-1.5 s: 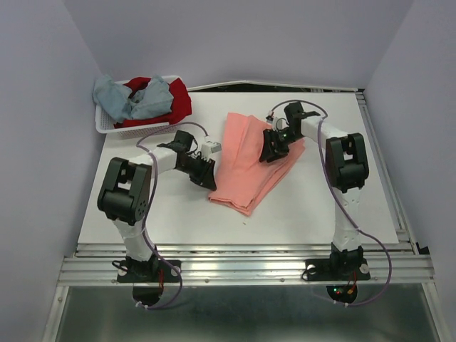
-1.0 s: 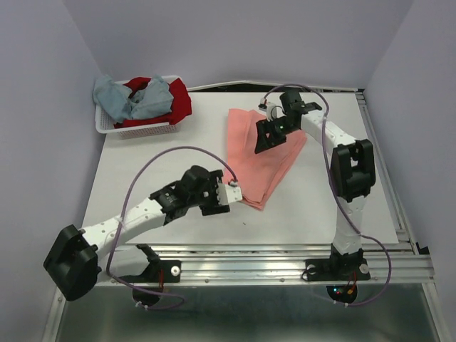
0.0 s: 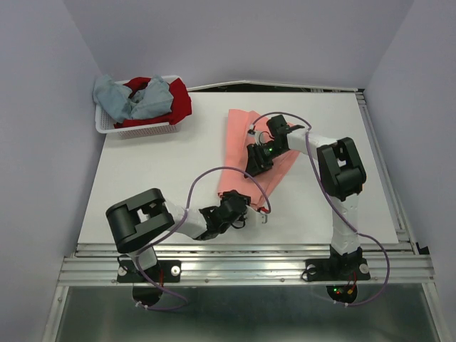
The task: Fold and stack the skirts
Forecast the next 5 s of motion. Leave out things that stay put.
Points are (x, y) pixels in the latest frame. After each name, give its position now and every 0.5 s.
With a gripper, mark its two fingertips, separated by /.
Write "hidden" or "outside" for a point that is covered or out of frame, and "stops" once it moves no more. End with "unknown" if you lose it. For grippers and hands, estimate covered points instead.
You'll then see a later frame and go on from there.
pink skirt: (255, 155) (254, 157) (253, 160) (252, 162) (251, 162) (250, 162) (249, 165) (248, 179) (246, 185) (244, 194) (244, 187)
robot's left gripper: (235, 190)/(236, 199) (242, 190)/(242, 190) (234, 202)/(235, 213) (239, 204)/(239, 220) (242, 206)/(242, 210) (236, 202)/(237, 218) (236, 204)/(236, 205) (236, 223)/(236, 225) (245, 223)/(245, 225) (244, 190)/(244, 192) (244, 205)/(244, 208)
robot's right gripper: (245, 177)/(251, 176) (239, 176)/(246, 174) (244, 151)/(251, 150) (242, 175)/(247, 175) (242, 182)/(247, 182) (242, 183)/(247, 183) (241, 183)/(245, 183) (237, 158)/(245, 158) (224, 180)/(230, 181) (223, 199)/(228, 199) (217, 151)/(224, 148)

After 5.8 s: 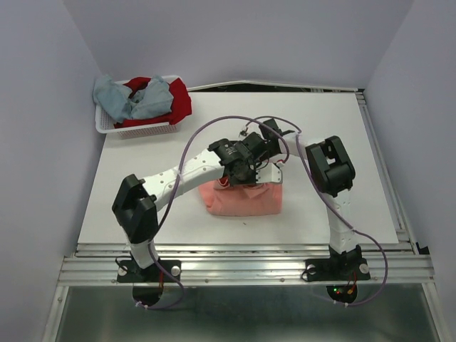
pink skirt: (242, 195) (241, 192) (241, 191) (240, 190) (240, 189) (232, 174) (228, 172) (203, 163) (164, 170) (133, 176) (132, 177)
robot's left gripper: (240, 179)/(240, 181) (241, 169)/(241, 171) (235, 141)/(239, 161) (225, 150)/(237, 167) (226, 174)/(235, 177) (214, 147)/(230, 154) (225, 164)/(242, 175) (187, 161)/(205, 166) (142, 171)/(161, 177) (123, 172)/(143, 181) (103, 116)/(129, 125)
robot's right gripper: (235, 177)/(237, 177) (235, 179)/(237, 179) (234, 173)/(238, 173) (242, 131)/(251, 130) (251, 160)/(258, 159) (268, 156)/(280, 158) (277, 149)/(291, 150) (278, 149)/(291, 150) (278, 150)/(291, 151) (277, 150)/(290, 152) (277, 140)/(290, 140)

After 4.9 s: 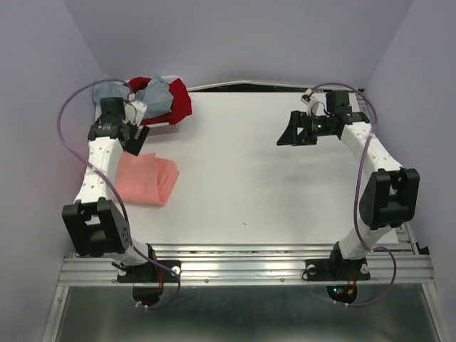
blue denim skirt: (133, 100) (133, 100) (133, 100) (133, 100) (133, 100) (133, 100) (133, 100) (133, 100) (132, 93) (146, 84) (185, 79)
robot's left gripper: (110, 139)/(133, 149) (113, 67)/(141, 75) (148, 104)/(166, 106) (154, 98)/(154, 98) (136, 32)/(136, 32) (189, 10)/(189, 10) (153, 73)/(173, 76) (147, 103)/(164, 107) (153, 96)/(153, 96) (129, 29)/(129, 29) (183, 1)/(183, 1)

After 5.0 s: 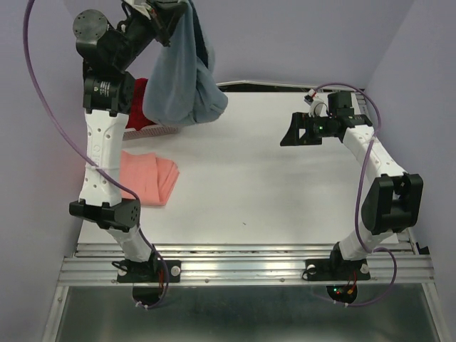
blue denim skirt: (185, 79) (265, 145) (256, 170) (256, 171) (256, 170) (255, 168) (260, 163) (269, 157) (267, 154) (266, 151) (273, 143)
robot's left gripper: (184, 1)/(184, 1) (242, 53)/(242, 53) (250, 111)/(251, 112) (222, 109)/(236, 124) (227, 199)/(230, 221) (233, 202)/(234, 224) (222, 183)/(226, 192) (231, 160)/(239, 181) (278, 196)/(278, 217) (274, 192)/(276, 206) (252, 170)/(252, 170)
robot's right gripper: (281, 143)/(296, 143) (290, 139)/(306, 139) (301, 157)/(318, 155) (290, 175)/(305, 171) (292, 196)/(306, 189) (290, 197)/(290, 197) (290, 159)/(290, 159) (290, 138)/(290, 138) (289, 131)/(289, 131) (291, 129)/(291, 129) (313, 108)/(313, 108)

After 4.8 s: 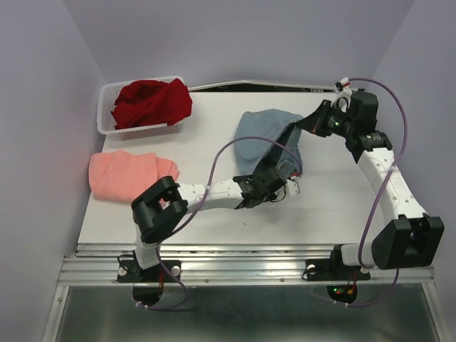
blue denim skirt: (269, 144) (280, 142) (273, 137) (271, 136) (267, 154) (275, 172) (271, 174) (267, 172) stops
robot's left gripper: (259, 190)/(259, 190) (229, 125)/(229, 125) (226, 115)/(226, 115) (226, 114)/(226, 114) (208, 128)/(208, 128) (235, 137)/(235, 137) (214, 87)/(230, 102) (254, 130)/(261, 143) (252, 153)/(259, 164) (257, 146)/(265, 157) (257, 146)/(265, 157)
robot's right gripper: (298, 122)/(298, 122) (327, 86)/(327, 86) (340, 78)/(340, 78) (334, 87)/(334, 87) (351, 111)/(351, 111) (330, 109)/(330, 109) (310, 99)/(330, 103) (343, 156)/(352, 149) (341, 181)/(341, 168) (336, 192)/(335, 180) (340, 183)/(338, 172)

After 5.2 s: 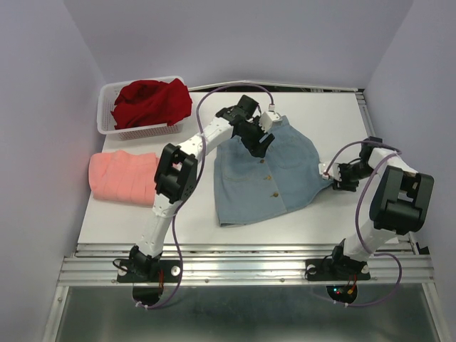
blue denim skirt: (267, 172) (268, 171) (270, 168) (265, 171) (264, 169) (265, 168) (268, 163) (269, 159) (264, 164) (259, 170) (252, 175)
robot's left gripper: (257, 145)/(265, 157) (257, 144)/(264, 155) (242, 149)/(242, 149) (237, 146)/(237, 146) (227, 136)/(233, 143) (229, 188)/(233, 194) (221, 162)/(225, 165) (215, 129)/(222, 135) (231, 169)/(236, 173) (230, 138)/(236, 142) (227, 137)/(233, 143)
robot's right gripper: (337, 190)/(335, 178) (333, 184)/(333, 184) (347, 161)/(347, 161) (343, 181)/(356, 178) (339, 152)/(354, 142) (294, 153)/(299, 148) (305, 167)/(309, 164) (292, 151)/(300, 144) (301, 143)/(309, 138) (304, 179)/(309, 176) (281, 138)/(288, 135)

